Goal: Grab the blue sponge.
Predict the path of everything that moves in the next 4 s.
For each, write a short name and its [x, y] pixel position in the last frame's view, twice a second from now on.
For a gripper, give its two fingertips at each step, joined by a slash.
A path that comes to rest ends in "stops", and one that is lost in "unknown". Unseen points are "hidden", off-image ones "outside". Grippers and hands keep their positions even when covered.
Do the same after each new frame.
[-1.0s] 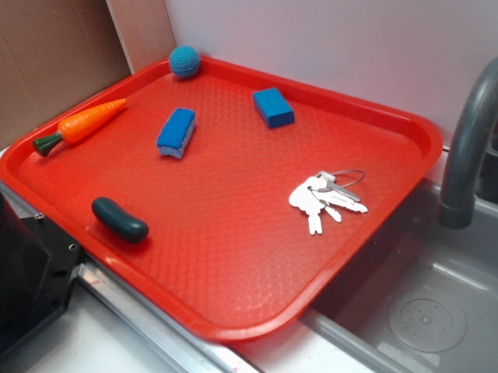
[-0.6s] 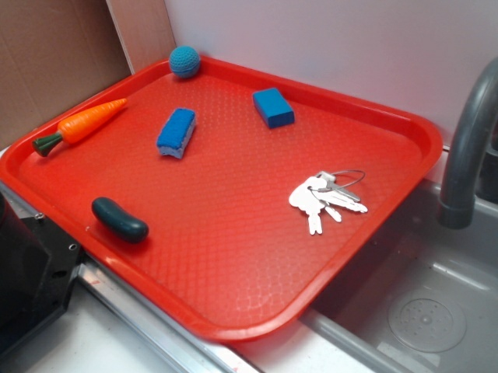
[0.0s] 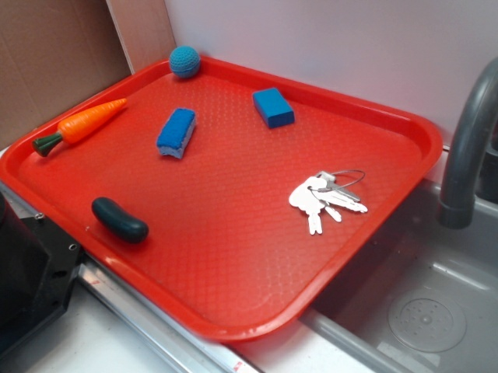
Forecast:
blue sponge: [176, 133] [176, 133] [176, 133] [176, 133] [176, 133] [176, 133] [176, 133] [173, 132] [163, 134]
robot's right gripper: outside [134, 12]/[201, 1] [135, 16]/[203, 8] outside [178, 32]/[239, 32] [137, 99]/[193, 106] [175, 111]/[228, 114] [152, 123]/[204, 129] [157, 137]/[193, 141]

